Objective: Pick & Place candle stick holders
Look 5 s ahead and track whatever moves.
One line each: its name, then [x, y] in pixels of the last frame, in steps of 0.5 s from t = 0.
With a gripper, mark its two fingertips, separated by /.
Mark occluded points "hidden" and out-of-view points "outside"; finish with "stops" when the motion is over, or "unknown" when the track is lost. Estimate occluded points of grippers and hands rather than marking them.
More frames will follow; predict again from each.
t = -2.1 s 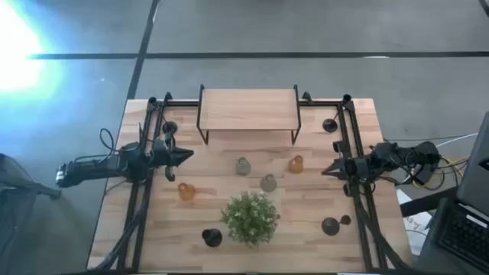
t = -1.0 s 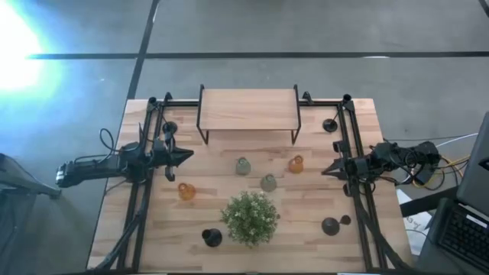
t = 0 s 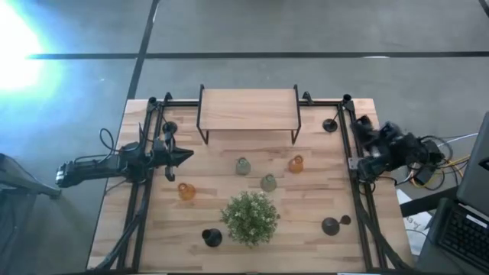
robot's right gripper: [353, 123]/[353, 123] [309, 154]/[309, 154] [304, 169]/[304, 169] [303, 176]/[303, 176] [302, 171]/[302, 171] [303, 171]/[303, 171] [300, 168]/[305, 165] [296, 169]/[307, 162] [290, 167]/[300, 161] [289, 164]/[298, 159] [291, 160]/[298, 157]

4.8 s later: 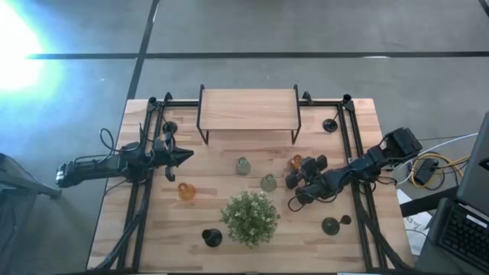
amber glass candle holder: [295, 163] [294, 162] [291, 160] [288, 144] [282, 116] [274, 94] [275, 89] [279, 91] stops
robot's right gripper: [290, 163]/[298, 159] [292, 158]/[296, 156] [288, 159]/[292, 156] [285, 144]/[288, 141] [279, 110]/[283, 107] [271, 90]/[274, 86] [273, 85]/[277, 82] [277, 88]/[281, 86] [277, 89]/[282, 86] [276, 90]/[283, 84] [281, 85]/[292, 77]

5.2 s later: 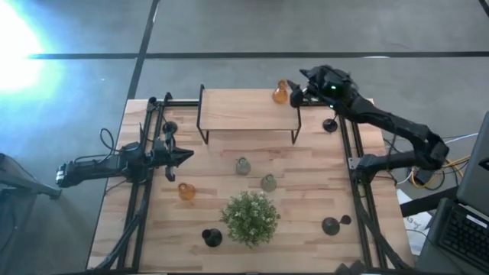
green glass candle holder: [268, 183] [268, 183] [268, 183] [268, 183] [268, 183] [268, 183] [269, 183] [270, 183] [270, 160] [268, 132] [259, 107]
robot's right gripper: [288, 80]/[299, 72] [297, 105]/[302, 92] [299, 153]/[299, 144] [290, 175]/[290, 169] [282, 183]/[282, 176] [272, 188]/[274, 176] [263, 188]/[264, 178] [262, 185]/[262, 180] [264, 167]/[265, 162] [263, 123]/[265, 118] [250, 102]/[253, 98]

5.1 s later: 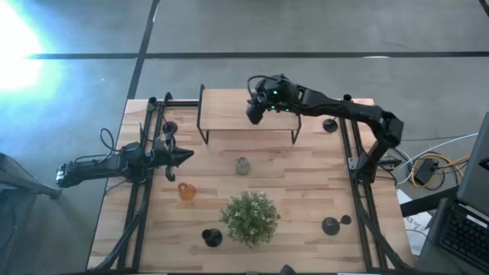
robot's right gripper: [249, 100]/[252, 96] [250, 97]/[253, 93] [254, 90]/[258, 87] [248, 94]/[252, 91] [252, 94]/[256, 90] [252, 89]/[255, 86] [257, 86]/[262, 84] [257, 91]/[263, 90] [259, 90]/[265, 89] stops

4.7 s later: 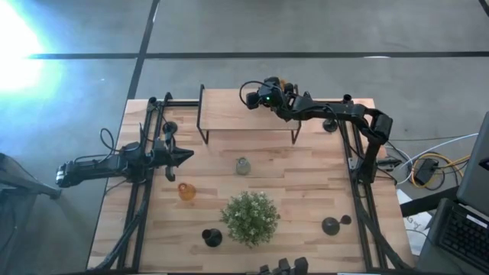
robot's left gripper: [194, 153]/[194, 154] [194, 153]/[194, 154] [194, 153]/[194, 154] [194, 153]/[194, 154] [194, 153]/[194, 154] [194, 153]/[194, 154] [194, 153]/[194, 154] [194, 153]/[194, 154] [194, 153]/[194, 154] [194, 152]/[194, 153] [189, 145]/[189, 146]
robot's right gripper: [260, 88]/[265, 87] [257, 90]/[265, 88] [253, 89]/[264, 86] [255, 87]/[267, 83] [260, 91]/[271, 85] [302, 117]/[310, 110] [329, 129]/[338, 127] [309, 163]/[310, 158] [322, 168]/[322, 168] [318, 174]/[318, 174] [316, 179]/[316, 179]

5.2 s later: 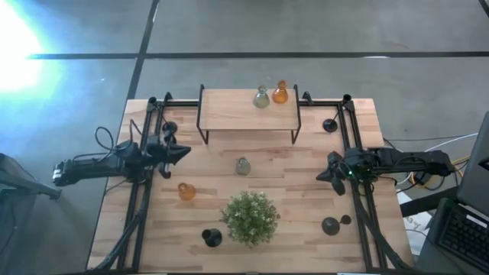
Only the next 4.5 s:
robot's left gripper: [193, 150]/[193, 151] [208, 157]/[208, 158] [220, 158]/[221, 165] [231, 160]/[231, 168] [235, 161]/[235, 169] [241, 160]/[241, 169] [241, 159]/[242, 168] [249, 159]/[250, 167] [254, 162]/[254, 170] [254, 162]/[255, 170]
robot's right gripper: [316, 179]/[316, 179] [316, 179]/[316, 179] [316, 179]/[316, 179] [315, 174]/[315, 174] [314, 168]/[314, 168] [310, 166]/[310, 166] stops

